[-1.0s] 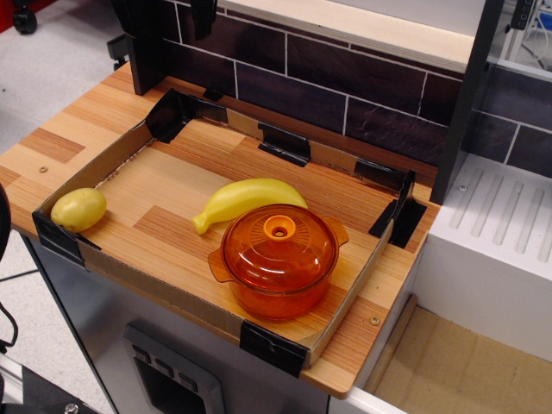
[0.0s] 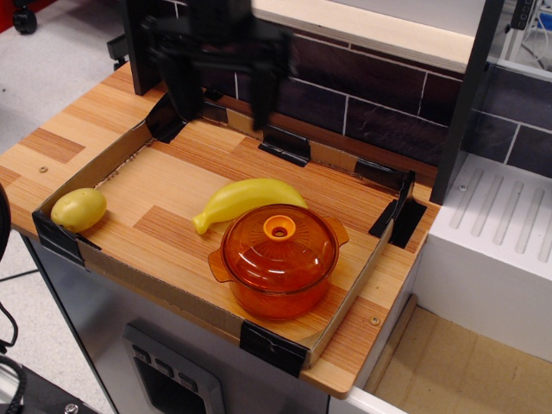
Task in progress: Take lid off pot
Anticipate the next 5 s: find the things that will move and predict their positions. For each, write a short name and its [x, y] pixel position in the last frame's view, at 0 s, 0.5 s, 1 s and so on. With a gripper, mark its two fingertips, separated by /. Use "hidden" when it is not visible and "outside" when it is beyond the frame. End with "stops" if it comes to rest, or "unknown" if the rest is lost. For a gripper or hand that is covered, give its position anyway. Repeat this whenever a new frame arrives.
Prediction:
orange transparent pot lid: [279, 246] [279, 246] [279, 246] [280, 247] [281, 251] [263, 163] [200, 119] [184, 134] [181, 153] [197, 153] [200, 154]
black robot gripper: [189, 120]/[260, 129] [225, 178]/[296, 197] [240, 223]/[305, 247] [247, 239]/[303, 261] [257, 244]/[290, 256] [238, 155]/[274, 161] [180, 111]/[213, 115] [165, 127]/[195, 131] [162, 147]/[191, 151] [164, 136]/[213, 140] [156, 90]/[216, 95]

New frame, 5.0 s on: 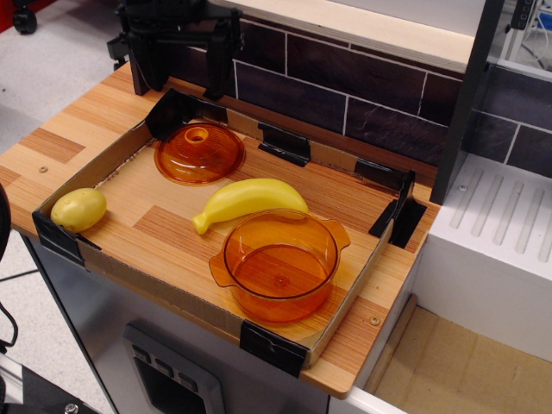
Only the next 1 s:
black robot gripper: [156, 90]/[216, 95] [153, 80]/[215, 85] [152, 78]/[215, 83]

